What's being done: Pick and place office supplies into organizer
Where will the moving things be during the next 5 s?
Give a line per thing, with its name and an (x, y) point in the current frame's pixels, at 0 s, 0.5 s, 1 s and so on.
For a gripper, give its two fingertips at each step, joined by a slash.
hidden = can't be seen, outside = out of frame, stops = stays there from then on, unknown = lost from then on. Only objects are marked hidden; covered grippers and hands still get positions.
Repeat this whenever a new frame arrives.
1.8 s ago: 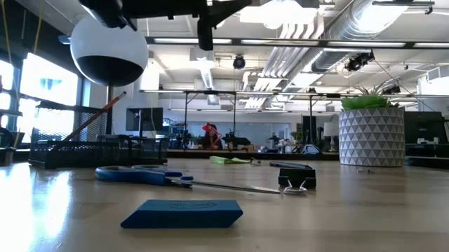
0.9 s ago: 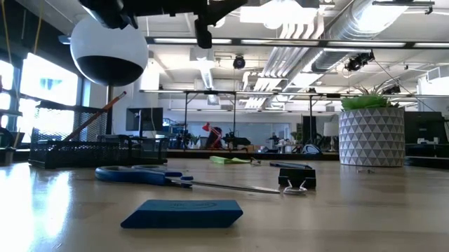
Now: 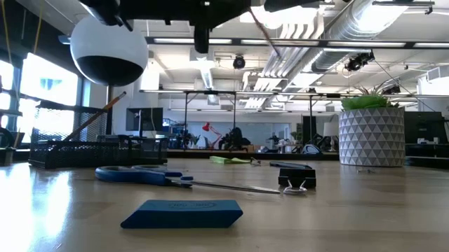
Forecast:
orange pencil: (261, 27) (201, 30) (141, 32) (108, 41) (107, 76) (105, 97) (86, 115) stops
robot's left gripper: (249, 8)/(249, 7) (214, 26)/(214, 26) (147, 2)/(146, 2) (114, 24)/(114, 24) (116, 63)/(116, 63) (116, 81)/(116, 81) (119, 89)/(120, 88) (128, 79)/(129, 79) (132, 65)/(134, 59) (151, 16)/(147, 2) (156, 10)/outside
robot's right gripper: (265, 9)/(268, 10) (264, 12)/(270, 14) (263, 14)/(269, 16) (266, 22)/(271, 24) (266, 28)/(271, 30) (266, 30)/(272, 33) (265, 32)/(271, 34) (263, 48)/(269, 49) (267, 63)/(273, 64) (264, 68)/(270, 70) (213, 120)/(220, 122)

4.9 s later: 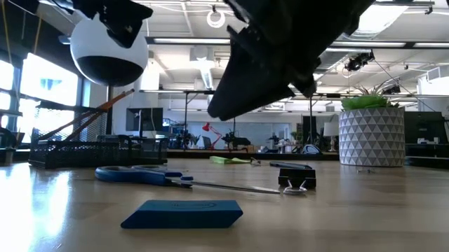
black pen: (291, 166) (291, 166) (291, 166) (291, 166) (291, 166) (291, 166) (291, 166) (291, 166) (294, 166) (294, 166) (294, 138)
robot's left gripper: (154, 15)/outside outside outside outside outside outside outside outside outside outside outside
robot's right gripper: (211, 116)/(218, 118) (260, 89)/(267, 89) (286, 92)/(292, 92) (290, 106)/(297, 106) (284, 123)/(303, 125) (292, 133)/(307, 135) (284, 154)/(296, 156) (285, 161)/(297, 162) (285, 169)/(296, 169) (290, 170)/(292, 170) (289, 169)/(290, 169)

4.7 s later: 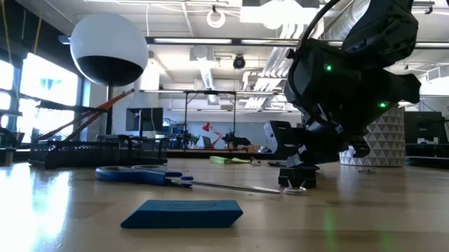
black pen: (293, 166) (294, 120) (295, 74) (296, 36) (295, 29) (293, 22) (280, 14) (263, 7) (253, 2) hidden hidden
robot's left gripper: outside outside outside outside outside (208, 32)/(208, 29) (206, 47)/(206, 45) (207, 41)/(207, 39) outside outside outside
robot's right gripper: (290, 170)/(292, 170) (287, 166)/(289, 166) (274, 95)/(276, 95) (293, 34)/(294, 34) (298, 23)/(300, 25) (295, 20)/(296, 21) (271, 50)/(273, 51) (253, 23)/(255, 24) outside outside outside

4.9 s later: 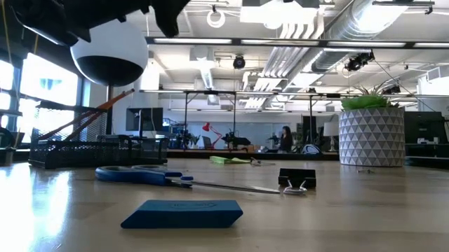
black pen: hidden hidden hidden hidden (221, 11) (204, 31) (145, 43) (104, 53) (93, 70) (81, 88) (81, 127)
robot's left gripper: outside outside outside outside (206, 1)/outside (197, 13)/(197, 11) (142, 21)/(141, 20) (99, 37)/(99, 36) (91, 66)/(91, 65) (89, 69)/(88, 69) (91, 70)/(90, 67)
robot's right gripper: outside outside outside outside (214, 2)/(216, 7) (215, 11)/(219, 18) (218, 18)/(222, 24) (221, 24)/(225, 29) (227, 41)/(231, 45) stops

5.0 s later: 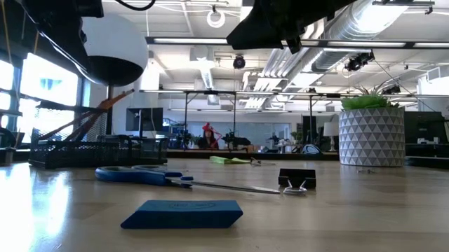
orange pencil: (86, 115) (86, 115) (86, 115) (86, 115) (86, 115) (86, 115) (86, 110) (86, 103) (81, 103) (75, 103) (73, 104)
robot's left gripper: (91, 70)/(90, 67) (91, 70)/(90, 67) (113, 71)/(113, 71) (132, 74)/(131, 75) (137, 83)/(138, 88) (135, 85)/(137, 90) (134, 88)/(134, 89) (136, 72)/(136, 72) (130, 51)/(130, 51) (115, 56)/(115, 56) (109, 65)/(109, 65)
robot's right gripper: (227, 42)/(231, 46) (227, 42)/(231, 46) (227, 43)/(232, 47) (235, 60)/(239, 64) (239, 67)/(242, 70) (241, 70)/(245, 73) (242, 71)/(245, 74) (242, 71)/(245, 74) (247, 78)/(250, 80) (246, 74)/(249, 77) (244, 71)/(247, 74)

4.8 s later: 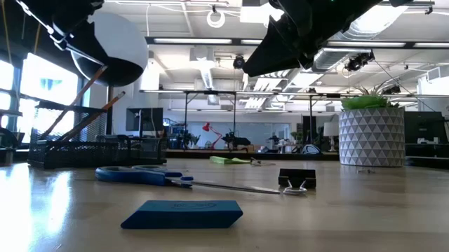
orange pencil: (72, 104) (75, 104) (78, 104) (79, 104) (79, 104) (79, 104) (76, 104) (87, 120) stops
robot's left gripper: (110, 63)/(110, 63) (113, 61)/(113, 61) (114, 59)/(114, 59) (114, 59)/(114, 59) (114, 59)/(114, 59) (114, 60)/(114, 59) (114, 60)/(114, 59) (112, 62)/(113, 60) (114, 60)/(117, 57) (123, 49)/(124, 43) (123, 49)/(124, 43)

